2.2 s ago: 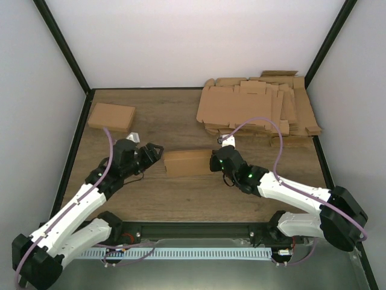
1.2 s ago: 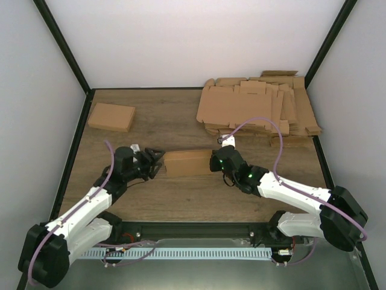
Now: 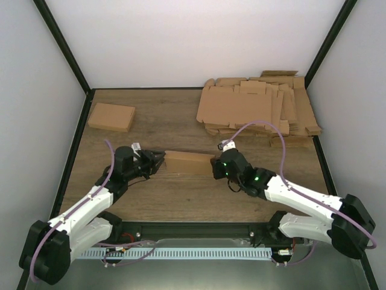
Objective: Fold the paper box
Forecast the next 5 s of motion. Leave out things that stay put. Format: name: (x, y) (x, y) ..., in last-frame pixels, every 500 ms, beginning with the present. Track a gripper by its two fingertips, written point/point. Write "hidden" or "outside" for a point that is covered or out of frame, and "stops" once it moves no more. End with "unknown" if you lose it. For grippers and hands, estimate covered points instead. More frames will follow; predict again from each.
robot's left gripper: (164, 158)/(165, 153) (164, 158)/(165, 153) (164, 158)/(165, 153) (164, 157)/(165, 154) (164, 156)/(164, 155) (162, 167)/(162, 166) (153, 162)/(155, 157) (161, 140)/(162, 140) (173, 142)/(173, 142) (174, 151)/(174, 151) (175, 153)/(175, 153)
robot's right gripper: (211, 161)/(218, 160) (210, 161)/(220, 159) (214, 154)/(217, 154) (215, 159)/(215, 159) (217, 166)/(220, 165) (214, 152)/(218, 152) (206, 149)/(209, 148) (211, 147)/(211, 147) (209, 151)/(209, 151) (205, 149)/(205, 149) (204, 149)/(205, 149)

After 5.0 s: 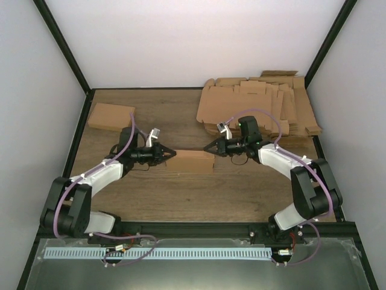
robot's left gripper: (176, 153)/(176, 153) (176, 152)/(176, 152) (181, 149)/(181, 149) (182, 152)/(182, 152) (182, 153)/(182, 153) (189, 145)/(189, 145) (188, 149)/(188, 149) (177, 147)/(177, 147) (176, 148)/(177, 148) (159, 144)/(171, 141) (155, 149)/(170, 144)
robot's right gripper: (204, 149)/(204, 149) (190, 150)/(190, 150) (190, 148)/(190, 148) (193, 149)/(193, 149) (197, 154)/(197, 154) (197, 154)/(197, 154) (197, 154)/(197, 154) (197, 154)/(197, 154) (199, 153)/(199, 153) (204, 151)/(209, 151) (202, 148)/(213, 146)

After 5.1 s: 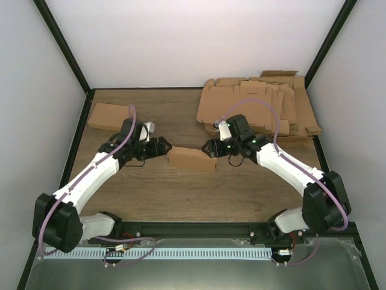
folded brown cardboard box: (192, 159) (189, 173) (189, 182) (189, 182) (190, 182) (191, 182) (191, 179) (190, 177) (189, 174) (168, 153) (146, 131)
robot's left gripper: (156, 151)/(171, 147) (149, 148)/(165, 144) (152, 167)/(166, 163) (161, 179)/(167, 177) (165, 176)/(169, 175) (168, 176)/(168, 176) (167, 175)/(167, 175) (167, 175)/(167, 175) (160, 171)/(170, 166) (144, 142)/(157, 136) (122, 126)/(139, 120)
robot's right gripper: (202, 149)/(213, 147) (202, 176)/(212, 171) (201, 181)/(216, 176) (210, 185)/(223, 188) (207, 186)/(218, 190) (206, 186)/(216, 190) (211, 185)/(219, 189) (209, 187)/(215, 191) (210, 185)/(213, 187) (199, 152)/(201, 154) (163, 128)/(167, 131)

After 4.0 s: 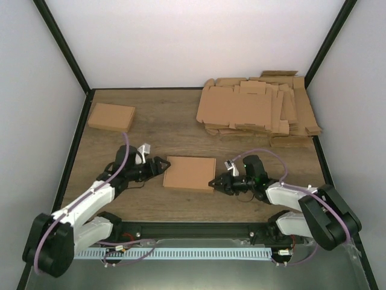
folded brown cardboard box: (189, 174) (167, 152) (145, 130) (123, 107) (118, 107) (116, 104) (123, 102) (130, 101) stops
robot's left gripper: (160, 169)/(170, 164) (140, 137)/(153, 131) (122, 126)/(139, 120) (116, 129)/(134, 124) (106, 128)/(126, 123) (109, 131)/(128, 126) (110, 131)/(129, 126) (112, 132)/(131, 127) (100, 125)/(123, 114) (121, 131)/(129, 114) (134, 120)/(136, 103)
robot's right gripper: (209, 184)/(212, 186) (197, 149)/(199, 151) (161, 128)/(164, 131) (137, 122)/(141, 125) (130, 121)/(134, 123) (127, 121)/(131, 123) (121, 116)/(132, 121) (124, 125)/(137, 130) (132, 138)/(147, 138) (185, 134)/(201, 132) (211, 143)/(230, 140)

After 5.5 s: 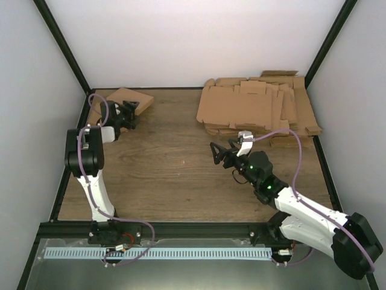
folded brown cardboard box: (130, 101) (130, 101) (135, 93) (139, 113) (139, 119) (139, 119) (143, 121) (147, 123) (147, 123) (148, 123) (152, 123)
robot's left gripper: (136, 116)/(137, 102) (136, 112)/(136, 104) (129, 103)/(129, 97) (116, 115)/(116, 109) (113, 110)/(125, 97) (114, 124)/(129, 117) (122, 134)/(134, 127) (126, 142)/(136, 131) (133, 141)/(144, 132) (171, 150)/(183, 146) (135, 123)/(150, 116)
robot's right gripper: (211, 143)/(230, 139) (211, 143)/(229, 139) (211, 143)/(229, 139) (211, 144)/(229, 139) (210, 145)/(228, 140) (209, 147)/(226, 142) (208, 149)/(224, 143) (208, 148)/(224, 143) (204, 141)/(220, 138) (210, 137)/(227, 138) (209, 133)/(225, 134)

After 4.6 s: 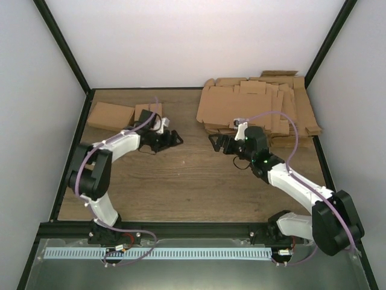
folded brown cardboard box: (148, 123) (153, 123) (159, 123) (165, 123) (168, 122) (171, 122) (173, 124) (183, 141) (187, 147) (188, 149) (190, 150)
flat unfolded cardboard sheet: (235, 106) (235, 106) (235, 106) (235, 106) (235, 106) (235, 106) (235, 106) (241, 107) stops
robot's left gripper: (169, 146)/(182, 141) (132, 122)/(148, 116) (132, 126)/(148, 121) (158, 139)/(169, 134) (153, 129)/(167, 124) (142, 107)/(158, 103) (151, 103)/(164, 100) (163, 118)/(173, 114) (166, 142)/(178, 138) (161, 144)/(166, 141) (163, 147)/(167, 145)
robot's right gripper: (210, 136)/(226, 137) (208, 133)/(225, 134) (209, 134)/(225, 135) (209, 135)/(226, 136) (210, 137)/(226, 139) (210, 137)/(226, 139) (208, 132)/(224, 135) (202, 131)/(213, 136) (206, 152)/(216, 157) (207, 155)/(217, 160) (206, 155)/(216, 161)

